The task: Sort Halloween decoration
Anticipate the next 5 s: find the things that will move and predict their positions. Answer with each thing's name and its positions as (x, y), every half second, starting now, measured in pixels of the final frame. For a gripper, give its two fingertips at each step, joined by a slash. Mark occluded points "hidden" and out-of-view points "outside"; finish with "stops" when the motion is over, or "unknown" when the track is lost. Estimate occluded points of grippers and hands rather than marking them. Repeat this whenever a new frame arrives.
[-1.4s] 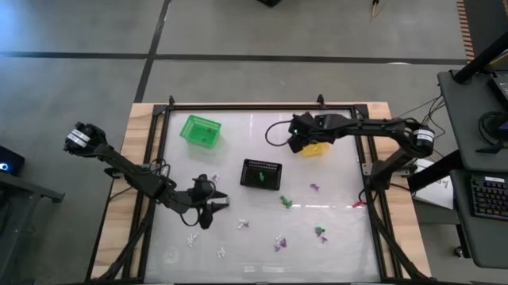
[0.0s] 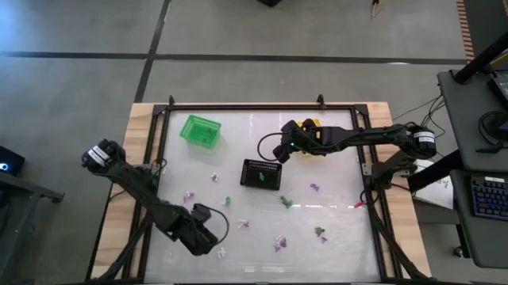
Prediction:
white toy bone: hidden hidden hidden hidden hidden hidden hidden (229, 203) (229, 191) (230, 189) (231, 186)
robot's left gripper: (199, 229)/(205, 235) (196, 234)/(203, 238) (194, 231)/(201, 236) (194, 231)/(200, 236) (195, 232)/(199, 235) (204, 223)/(204, 223) (221, 202)/(221, 202) (231, 204)/(231, 204) (229, 191)/(229, 191) (232, 190)/(232, 190) (232, 185)/(232, 185)
robot's right gripper: (282, 139)/(286, 135) (282, 139)/(286, 135) (281, 140)/(286, 136) (281, 139)/(286, 136) (281, 139)/(285, 135) (281, 139)/(285, 135) (277, 145)/(281, 141) (255, 171)/(256, 164) (238, 190)/(237, 183) (232, 194)/(232, 186) (232, 192)/(231, 186)

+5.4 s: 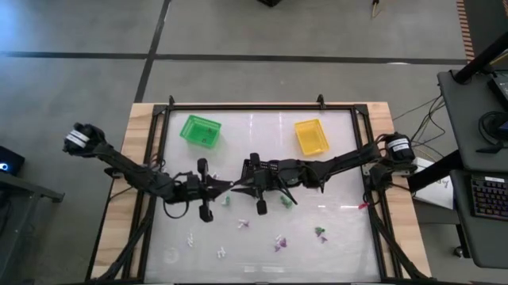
robot's left gripper: (233, 186)/(233, 186) (234, 186)/(234, 186) (234, 185)/(234, 187) (234, 182)/(235, 190) (227, 174)/(228, 184) (228, 176)/(230, 185) (228, 176)/(230, 185) (224, 177)/(226, 183) (210, 196)/(213, 200) (198, 194)/(201, 198) (211, 199)/(214, 203)
robot's right gripper: (231, 188)/(231, 184) (231, 187)/(231, 186) (231, 186)/(231, 186) (232, 183)/(232, 183) (253, 158)/(254, 158) (316, 129)/(316, 128) (312, 130)/(317, 128) (304, 137)/(308, 135) (296, 145)/(300, 142) stops

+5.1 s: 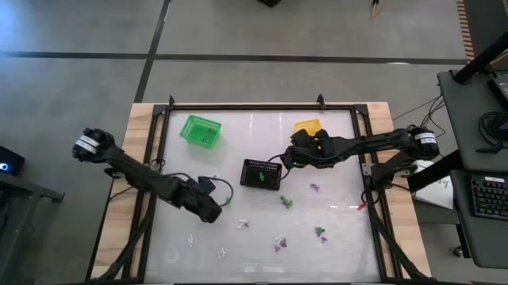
robot's left gripper: (212, 199)/(216, 203) (216, 200)/(216, 207) (209, 186)/(209, 193) (215, 174)/(216, 181) (214, 175)/(215, 181) (218, 191)/(218, 198) (210, 212)/(210, 219) (216, 180)/(217, 187) (215, 176)/(215, 182) (213, 177)/(213, 179) (214, 178)/(214, 178)

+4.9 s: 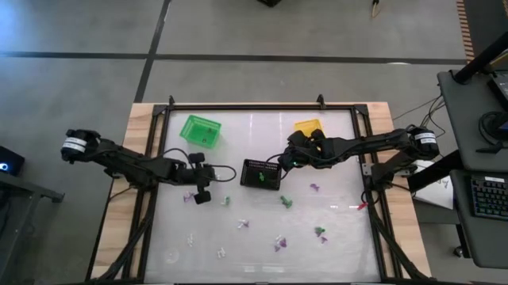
robot's left gripper: (214, 178)/(214, 178) (214, 175)/(214, 175) (199, 133)/(199, 133) (192, 126)/(193, 127) (199, 127)/(203, 130) (212, 135)/(214, 140) (217, 141)/(219, 146) stops
robot's right gripper: (290, 146)/(294, 143) (290, 146)/(294, 143) (289, 146)/(293, 143) (290, 147)/(294, 144) (285, 165)/(288, 162) (296, 201)/(299, 198) (319, 222)/(323, 220) (324, 229)/(326, 224) (325, 233)/(327, 228) (323, 231)/(325, 226) (321, 230)/(322, 225)

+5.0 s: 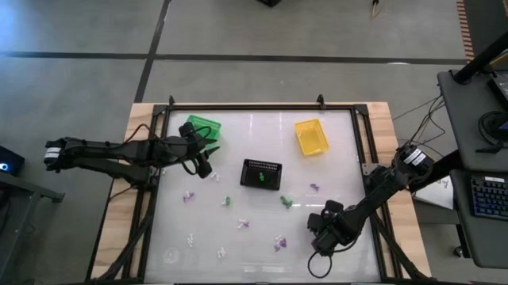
green toy figure: hidden hidden hidden (300, 199) (273, 178) (258, 172) (249, 180) stops
robot's left gripper: (217, 141)/(219, 146) (217, 141)/(219, 146) (217, 141)/(219, 146) (218, 140)/(220, 145) (219, 140)/(221, 145) (221, 158)/(223, 163) (219, 178)/(221, 182) (195, 196)/(198, 199) (190, 192)/(194, 195) (190, 191)/(192, 193) (194, 190)/(194, 190)
robot's right gripper: (321, 230)/(322, 225) (322, 225)/(323, 223) (322, 222)/(322, 222) (302, 201)/(302, 201) (271, 175)/(271, 174) (263, 172)/(264, 169) (261, 173)/(264, 166) (257, 170)/(260, 163) stops

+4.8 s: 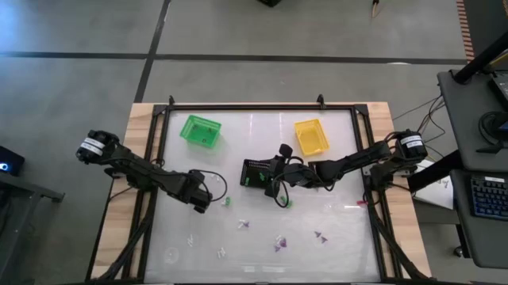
robot's left gripper: (191, 192)/(191, 192) (204, 189)/(204, 189) (196, 191)/(196, 191) (195, 191)/(196, 191) (191, 188)/(195, 193) (189, 217)/(194, 220) (187, 227)/(193, 230) (186, 232)/(192, 235) (187, 233)/(192, 235) stops

